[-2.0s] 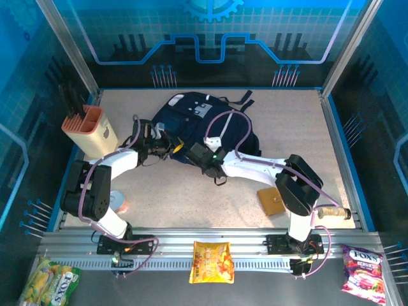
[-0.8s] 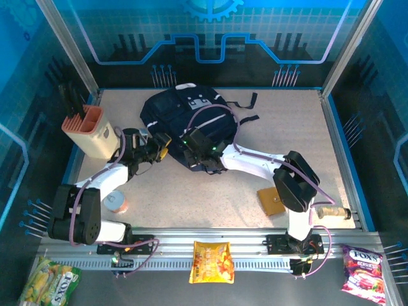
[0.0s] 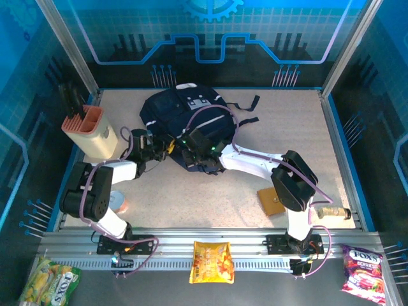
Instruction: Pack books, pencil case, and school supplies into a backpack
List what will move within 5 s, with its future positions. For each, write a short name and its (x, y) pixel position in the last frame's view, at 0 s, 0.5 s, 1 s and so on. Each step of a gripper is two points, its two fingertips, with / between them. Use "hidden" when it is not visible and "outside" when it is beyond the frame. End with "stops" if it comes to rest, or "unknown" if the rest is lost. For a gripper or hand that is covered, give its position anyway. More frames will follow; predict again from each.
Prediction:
navy blue backpack: (189, 125) (190, 125) (196, 126) (203, 128) (207, 129) (205, 130) (205, 131) stops
left gripper: (175, 140)/(173, 146) (176, 141)/(175, 144) (177, 138)/(176, 141) (179, 135)/(178, 138) (179, 134)/(178, 137) (175, 139)/(173, 145) (175, 142)/(173, 149) (177, 143)/(176, 149) stops
right gripper: (185, 158)/(187, 161) (200, 158)/(204, 163) (205, 161)/(207, 165) (209, 163)/(211, 167) (209, 165)/(211, 168) (193, 162)/(195, 165) (185, 160)/(187, 163) (193, 161)/(194, 164) (209, 162)/(211, 165) (222, 159)/(224, 163) (229, 144)/(230, 147)

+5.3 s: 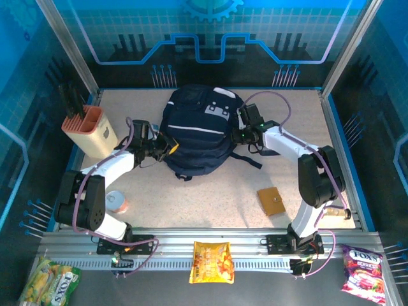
left gripper: (178, 144)/(177, 147) (175, 145)/(174, 148) (175, 145)/(174, 148) (171, 145)/(170, 148) (169, 145)/(167, 148) (168, 145)/(167, 147) (168, 145)/(166, 147) (167, 145)/(166, 147) (166, 145)/(165, 148) (167, 147)/(166, 150) (167, 149)/(166, 151)
right gripper: (232, 135)/(233, 138) (240, 131)/(241, 135) (227, 135)/(228, 138) (224, 140)/(225, 143) (222, 143)/(223, 146) (220, 146)/(222, 150) (221, 150)/(223, 154) (221, 152)/(223, 156) (220, 151)/(222, 155) (218, 144)/(219, 147) (215, 142)/(216, 145)

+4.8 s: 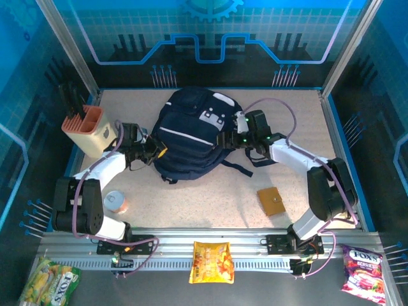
navy blue backpack: (196, 133) (196, 133) (197, 133) (197, 133) (199, 133) (204, 133) stops
left gripper: (167, 149)/(166, 151) (168, 149)/(166, 151) (168, 149)/(167, 152) (168, 149)/(167, 152) (171, 149)/(169, 153) (180, 148)/(176, 153) (194, 147)/(191, 150) (216, 161)/(213, 164) stops
right gripper: (217, 139)/(217, 142) (212, 146)/(213, 150) (208, 153)/(209, 157) (209, 156)/(211, 160) (209, 159)/(211, 163) (204, 163)/(206, 166) (223, 149)/(223, 153) (227, 143)/(226, 147) stops

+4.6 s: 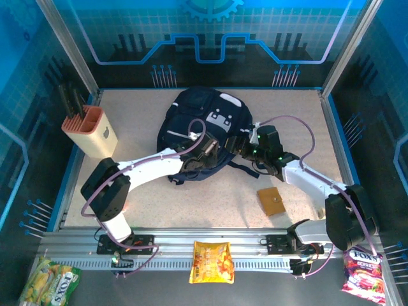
navy blue backpack: (204, 133) (204, 133) (204, 133) (206, 133) (212, 134) (217, 136) (219, 136) (218, 134) (217, 131) (209, 129) (204, 129)
left gripper: (216, 159)/(213, 161) (216, 159)/(213, 161) (214, 160)/(211, 162) (204, 158)/(202, 160) (198, 156)/(197, 159) (215, 159)/(214, 162) (220, 161)/(218, 164) (212, 156)/(210, 159) (202, 147)/(201, 151) (189, 140)/(188, 144) (179, 136)/(177, 140)
right gripper: (226, 142)/(226, 146) (226, 142)/(225, 146) (221, 144)/(220, 149) (222, 144)/(222, 149) (233, 141)/(234, 144) (242, 140)/(244, 143) (237, 147)/(242, 154) (236, 143)/(238, 147) (233, 141)/(235, 145) (222, 137)/(224, 141) (226, 151)/(228, 155)

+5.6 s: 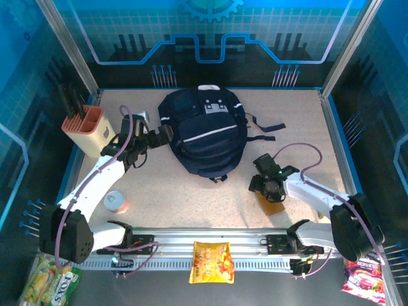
tan snap-closure notebook: (270, 201) (263, 177) (261, 171) (262, 171) (256, 162) (246, 150) (222, 140) (222, 143) (235, 140) (254, 136) (255, 140)
left gripper: (172, 132)/(171, 136) (173, 131)/(172, 135) (174, 131)/(173, 135) (175, 131)/(174, 135) (181, 132)/(179, 136) (189, 133)/(186, 138) (208, 139)/(197, 150) (215, 144)/(208, 152) (218, 145)/(214, 148) (222, 146)/(218, 145) (221, 146)/(215, 140)
right gripper: (251, 188)/(256, 191) (245, 160)/(250, 164) (245, 166)/(252, 161) (246, 172)/(257, 164) (248, 161)/(255, 158) (247, 146)/(248, 150) (229, 135)/(230, 140) (224, 140)/(225, 145) (237, 140)/(238, 144) (255, 139)/(256, 143) (257, 142)/(258, 146)

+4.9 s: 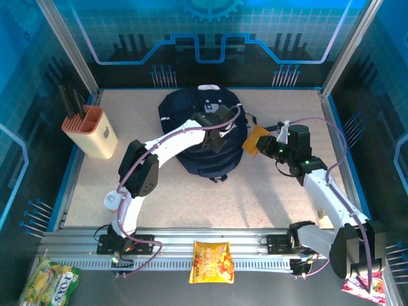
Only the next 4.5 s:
tan snap-closure notebook: (256, 140) (254, 141) (238, 140) (226, 139) (221, 137) (217, 134) (217, 133) hidden hidden hidden
left gripper: (221, 147)/(215, 139) (220, 145)/(217, 142) (219, 140)/(217, 138) (219, 137)/(217, 135) (220, 134)/(218, 133) (219, 131)/(217, 129) (220, 130)/(218, 129) (212, 133)/(210, 133) (201, 137)/(200, 138) (191, 140)/(190, 142)
right gripper: (257, 142)/(258, 146) (256, 143)/(257, 147) (241, 141)/(242, 144) (228, 138)/(229, 142) (224, 136)/(225, 140) (220, 134)/(221, 139) (225, 138)/(229, 147) (227, 142)/(230, 151) (227, 146)/(230, 152) (228, 150)/(229, 154)

